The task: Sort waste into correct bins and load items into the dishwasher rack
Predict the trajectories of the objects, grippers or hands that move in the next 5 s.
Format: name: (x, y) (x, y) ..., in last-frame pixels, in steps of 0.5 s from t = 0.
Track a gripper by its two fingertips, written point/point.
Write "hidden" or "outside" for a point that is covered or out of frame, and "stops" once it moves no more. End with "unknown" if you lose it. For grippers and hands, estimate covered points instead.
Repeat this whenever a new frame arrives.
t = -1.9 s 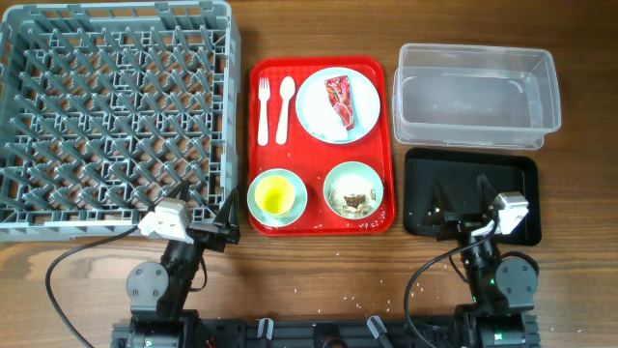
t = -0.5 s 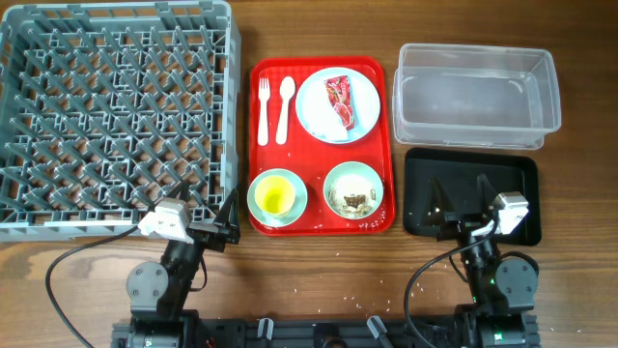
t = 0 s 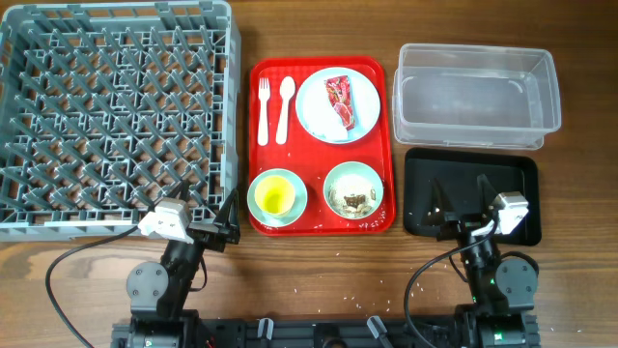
crumpled white napkin: (326, 118) (326, 118) (326, 118) (326, 118) hidden hidden hidden (471, 106) hidden hidden (471, 106)
red snack wrapper: (340, 102) (340, 102) (340, 102) (340, 102) (340, 102) (340, 103) (341, 103) (341, 103) (365, 49) (423, 88) (436, 102)
robot's left gripper: (186, 184)/(233, 191) (186, 184)/(233, 191) (197, 175)/(243, 195) (183, 152)/(233, 162) (194, 160)/(240, 157) stops
robot's right gripper: (436, 178)/(482, 175) (436, 178)/(482, 175) (416, 189)/(448, 181) (422, 165)/(468, 151) (325, 124)/(362, 117) (332, 131)/(333, 131) (448, 78)/(457, 81) (314, 88)/(351, 82) (347, 90)/(347, 90) (417, 72)/(463, 85) (373, 158)/(420, 148)

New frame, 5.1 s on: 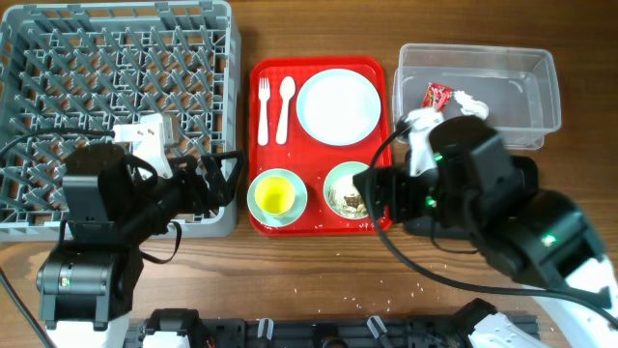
yellow cup: (275, 194) (275, 194) (275, 194) (275, 194) (282, 176) (281, 189) (273, 183) (274, 177) hidden (198, 181) (198, 181)
robot's left gripper: (195, 160)/(241, 156) (195, 160)/(241, 156) (195, 160)/(241, 156) (196, 162)/(242, 158) (210, 194)/(250, 183) (274, 189)/(269, 188) (281, 196)/(278, 196) (281, 194)/(278, 196) (240, 196)/(259, 189) (179, 205)/(205, 192) (165, 202)/(211, 177)
robot's right gripper: (357, 176)/(402, 166) (348, 191)/(371, 193) (319, 195)/(336, 193) (285, 199)/(300, 194) (301, 172)/(301, 172) (293, 170)/(293, 169) (284, 166)/(285, 166) (287, 171)/(291, 159) (331, 175)/(350, 169) (340, 185)/(362, 182) (342, 183)/(365, 180)

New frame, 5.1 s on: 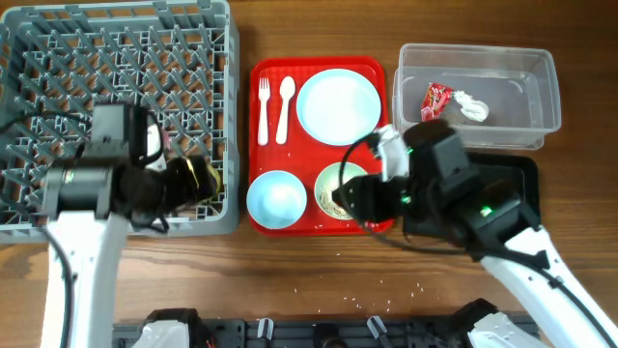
green bowl: (344, 190) (344, 190) (358, 184) (394, 174) (432, 171) (440, 172) (393, 181) (361, 186) stops
rice and food scraps: (343, 199) hidden hidden hidden (448, 201) (450, 200) (450, 193) stops
robot's left gripper: (166, 207)/(214, 186) (153, 221)/(209, 216) stops
robot's right gripper: (334, 194)/(357, 188) (311, 194)/(324, 192) (326, 185)/(327, 185) (404, 158)/(404, 159) (441, 164)/(441, 164) (452, 157)/(451, 157) (394, 180)/(394, 180) (333, 189)/(356, 184) (393, 212)/(445, 177) (421, 191)/(472, 178) (421, 186)/(474, 172)

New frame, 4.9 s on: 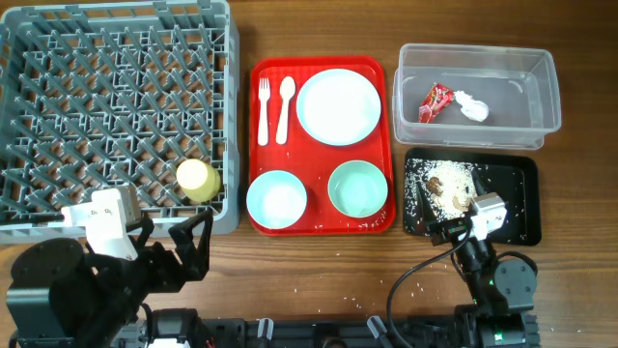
white plastic fork: (264, 111) (264, 111) (264, 111) (265, 111) (269, 111) hidden hidden hidden hidden (216, 141) (216, 141)
white plastic spoon: (285, 110) (285, 110) (285, 110) (285, 110) (287, 110) (287, 110) (287, 110) (281, 110) (278, 116) hidden (218, 136)
robot's left gripper: (153, 220)/(209, 216) (186, 192)/(225, 182) (248, 125)/(287, 122) (259, 111)/(278, 111) (270, 111)/(270, 111) (213, 91)/(213, 91) (237, 91)/(264, 91) (274, 115)/(289, 116) (281, 117)/(281, 117) (215, 108)/(216, 108) (249, 133)/(276, 136)

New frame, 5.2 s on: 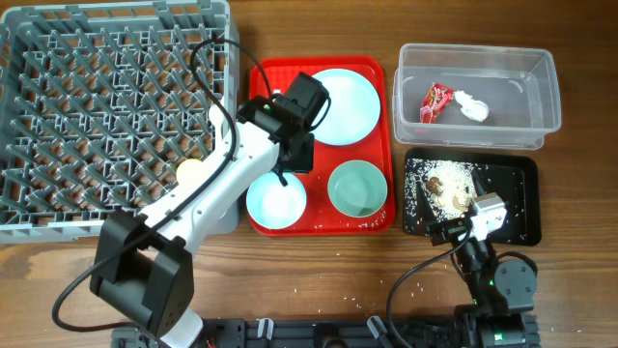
green bowl: (358, 189) (358, 189) (358, 189) (358, 189) (358, 189) (358, 189) (358, 189) (358, 189) (358, 189) (358, 189) (340, 182)
light blue bowl: (276, 200) (281, 198) (291, 193) (291, 193) (252, 162) (204, 124) (173, 103) (168, 106) (181, 111) (205, 126) (206, 130)
robot's left gripper: (276, 162)/(297, 163) (242, 208)/(264, 206) (258, 198)/(282, 195) (253, 192)/(264, 190) (264, 197)/(265, 197) (200, 126)/(200, 126) (154, 111)/(154, 111) (151, 108)/(151, 108) (186, 116)/(196, 117) (267, 138)/(299, 139) (322, 194)/(341, 196)

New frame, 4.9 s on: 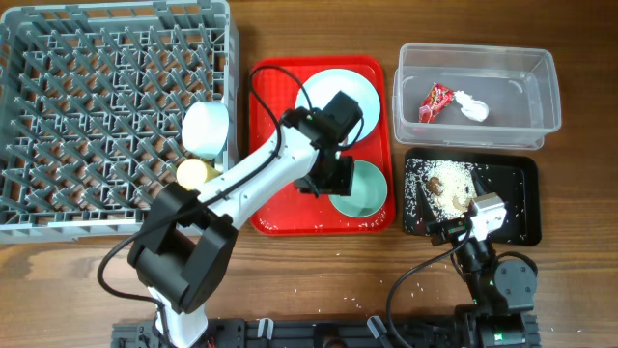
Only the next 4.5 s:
green bowl: (358, 189) (268, 158) (178, 127) (133, 111) (135, 115) (153, 121) hidden hidden (176, 130) (176, 130)
light blue plate: (338, 106) (338, 106) (338, 106) (338, 106) (338, 106) (338, 106) (338, 106) (334, 123) (327, 152) (325, 158)
robot's left gripper: (323, 191)/(347, 193) (326, 196)/(326, 196) (158, 129)/(158, 129) (118, 118)/(118, 118) (120, 123)/(120, 123) (137, 122)/(144, 123) (152, 125)/(202, 111) (290, 116)/(316, 111) (281, 173)/(289, 171) (343, 171)/(366, 178)

